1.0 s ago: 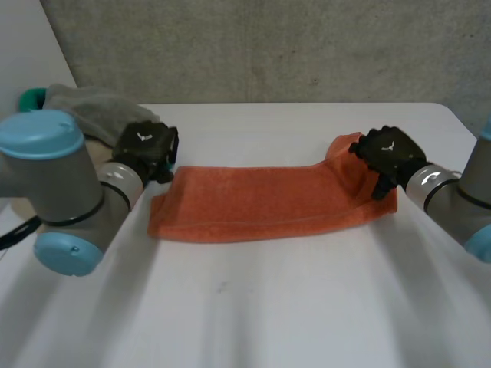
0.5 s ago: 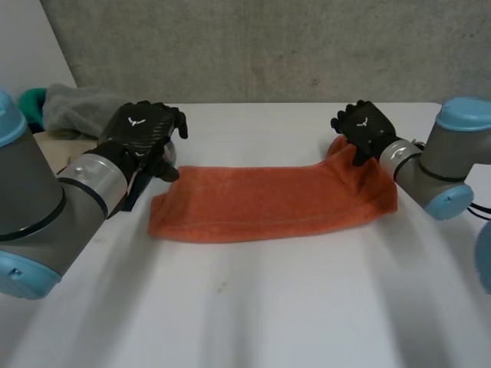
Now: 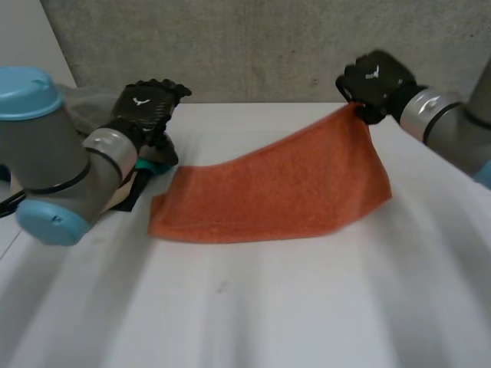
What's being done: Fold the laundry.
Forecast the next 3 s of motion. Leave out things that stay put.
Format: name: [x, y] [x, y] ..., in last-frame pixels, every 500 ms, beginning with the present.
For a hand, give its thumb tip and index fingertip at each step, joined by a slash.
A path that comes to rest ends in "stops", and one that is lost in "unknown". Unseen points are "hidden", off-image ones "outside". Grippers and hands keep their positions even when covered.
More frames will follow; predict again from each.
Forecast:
orange towel: [287, 189] [269, 159] [288, 104] [288, 114] [275, 170] [272, 181] [275, 183]
left robot hand: [173, 162]/[189, 94] [222, 169]/[232, 146] [175, 91]/[178, 73] [156, 115]/[161, 88] [156, 208]/[169, 163] [156, 220]/[167, 194] [143, 196]/[155, 174]
right robot hand: [357, 112]/[349, 100] [351, 48]/[345, 31] [375, 48]/[372, 30] [370, 106]/[364, 89] [344, 202]/[335, 187] [340, 231]/[328, 213] [356, 210]/[322, 180]

